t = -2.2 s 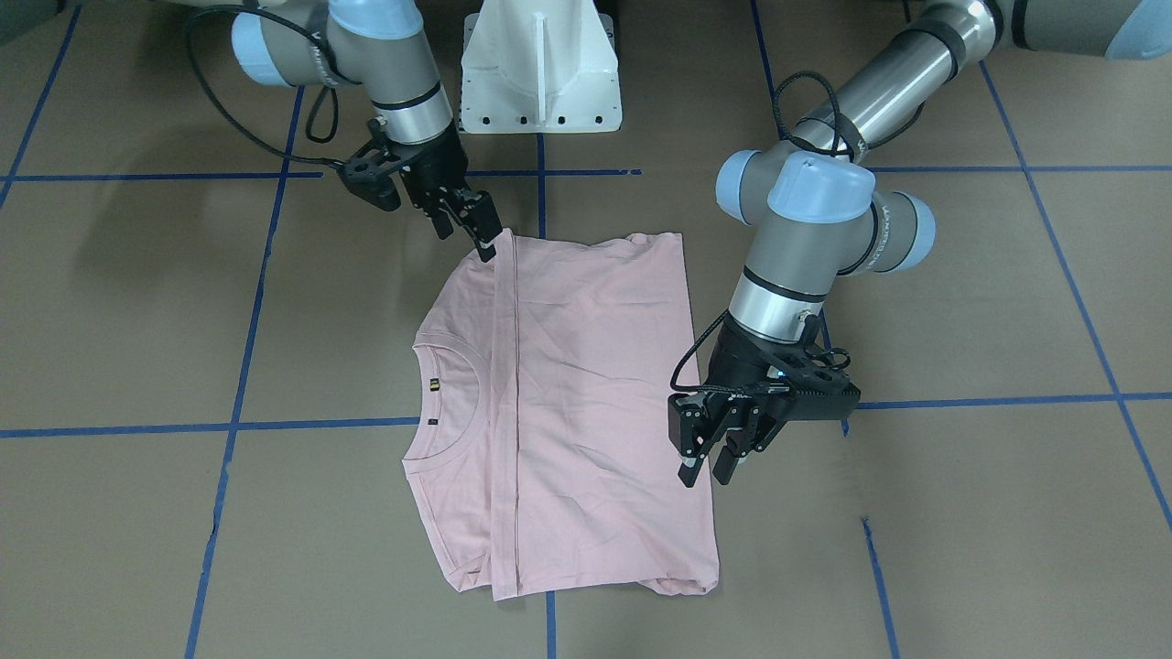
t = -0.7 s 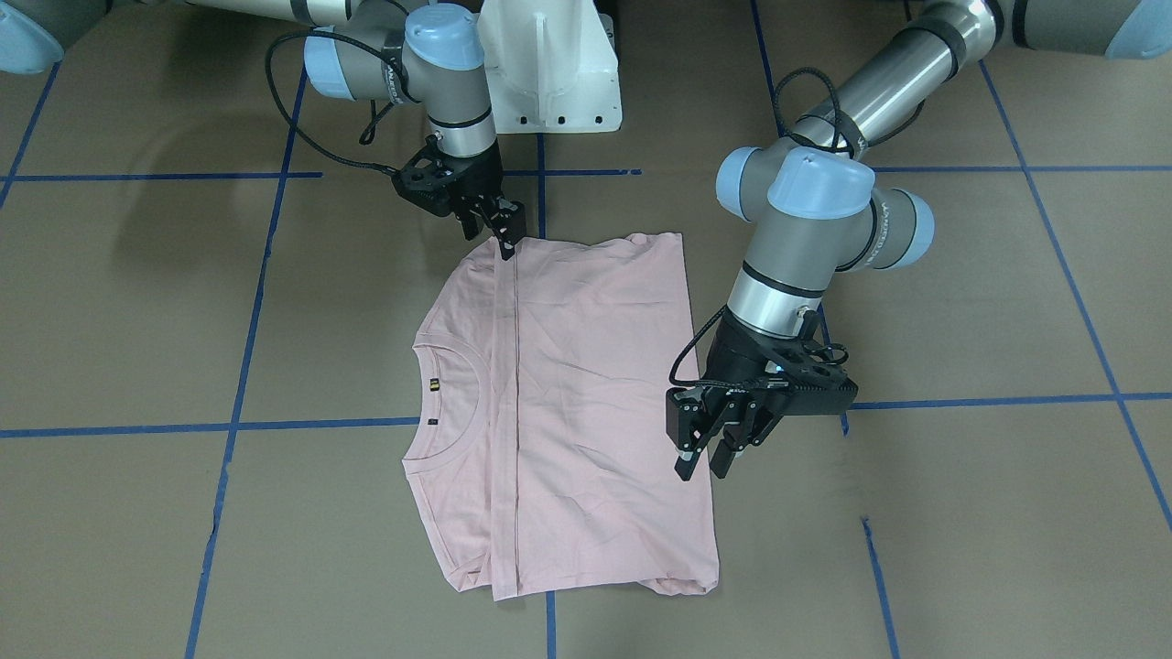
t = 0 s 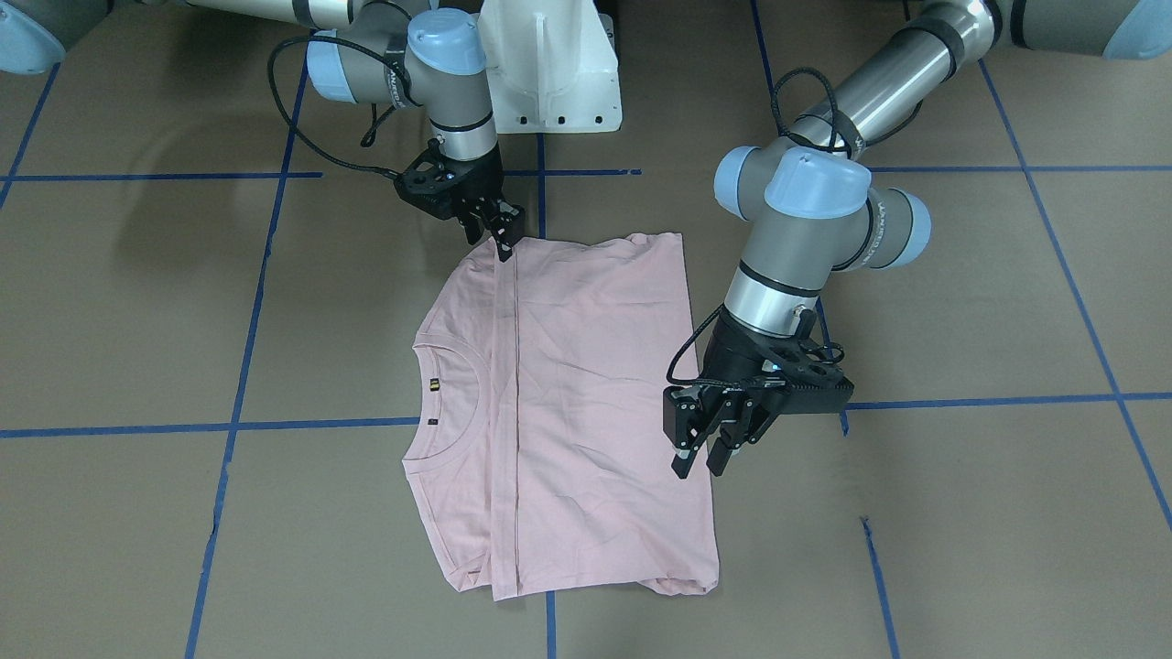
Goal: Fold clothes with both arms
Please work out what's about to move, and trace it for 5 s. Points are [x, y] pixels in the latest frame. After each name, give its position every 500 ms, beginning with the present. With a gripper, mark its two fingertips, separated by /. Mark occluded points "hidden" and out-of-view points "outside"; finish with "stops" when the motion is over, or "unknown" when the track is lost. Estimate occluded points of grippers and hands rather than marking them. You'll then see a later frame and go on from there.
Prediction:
pink t-shirt: [568, 416] [568, 416] [568, 416] [560, 399] [555, 386] stops
robot's left gripper: [711, 475]/[678, 476] [710, 474]/[677, 475] [706, 467]/[673, 469] [699, 404]/[669, 405] [691, 290]/[662, 292] [668, 236]/[640, 242] [667, 217]/[639, 226] stops
robot's right gripper: [507, 262]/[476, 246] [501, 254]/[500, 253] [503, 249]/[502, 248] [491, 224]/[490, 224] [484, 212]/[483, 212] stops

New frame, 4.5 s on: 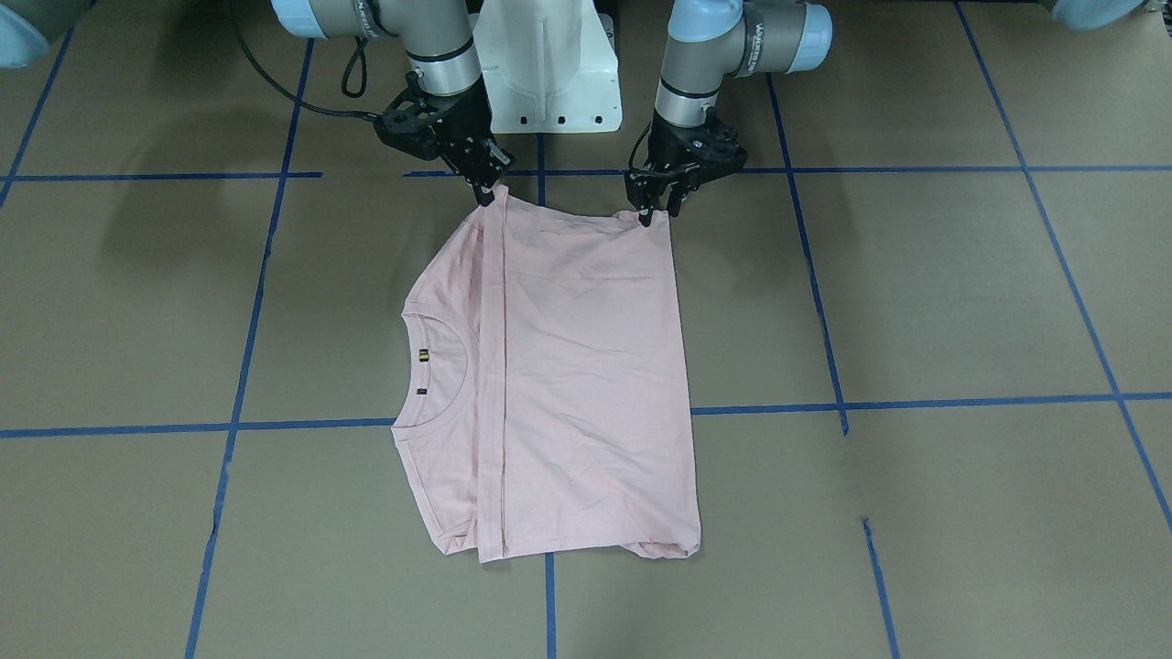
pink t-shirt: [553, 381] [553, 380] [552, 377] [541, 346] [531, 315] [527, 332] [525, 357] [522, 376] [518, 386] [513, 396] [513, 397]
robot's left gripper: [670, 219]/[644, 227] [674, 218]/[647, 227] [667, 220]/[651, 225] [652, 215]/[651, 216] [642, 165]/[641, 165] [630, 172]/[629, 172] [653, 296]/[651, 296] [650, 335]/[649, 335] [700, 485]/[690, 487] [747, 498]/[705, 501] [932, 456]/[885, 443]
robot's right gripper: [488, 206]/[487, 206] [488, 204]/[488, 204] [488, 204]/[488, 204] [488, 204]/[487, 203] [464, 156]/[464, 156] [443, 186]/[443, 186] [437, 306]/[437, 306] [435, 356]/[434, 355] [427, 511]/[415, 502] [340, 586]/[287, 552] [65, 562]/outside

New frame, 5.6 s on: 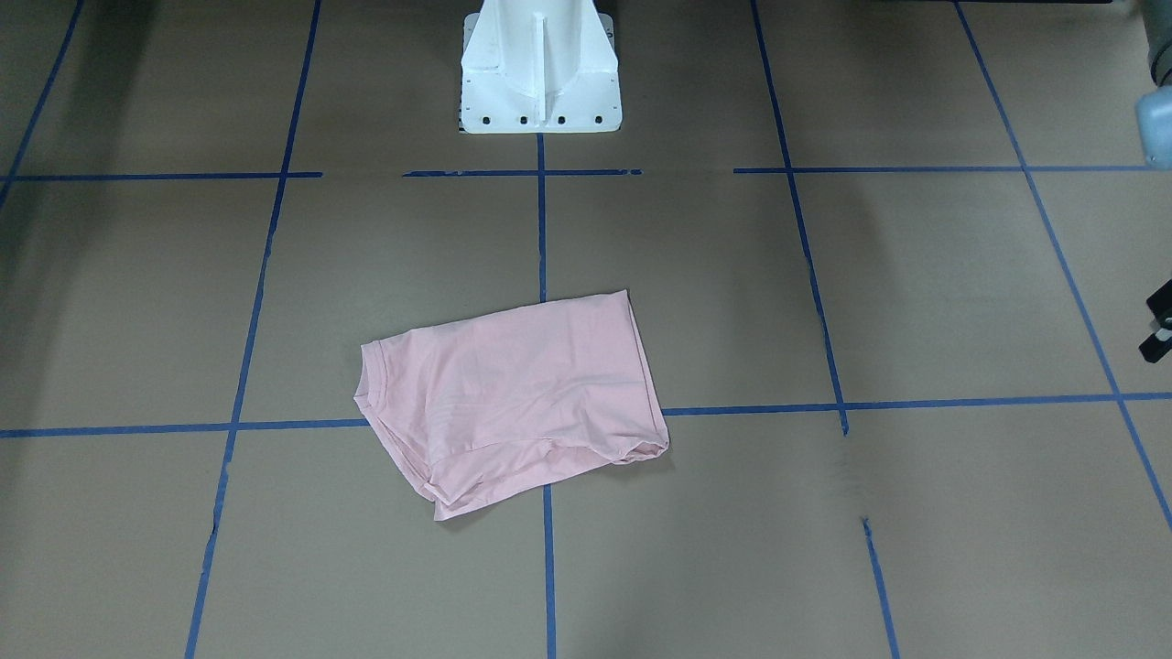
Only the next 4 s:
robot's left gripper: outside/[1153, 360] outside/[1164, 253] outside/[1169, 283] outside outside outside outside outside outside

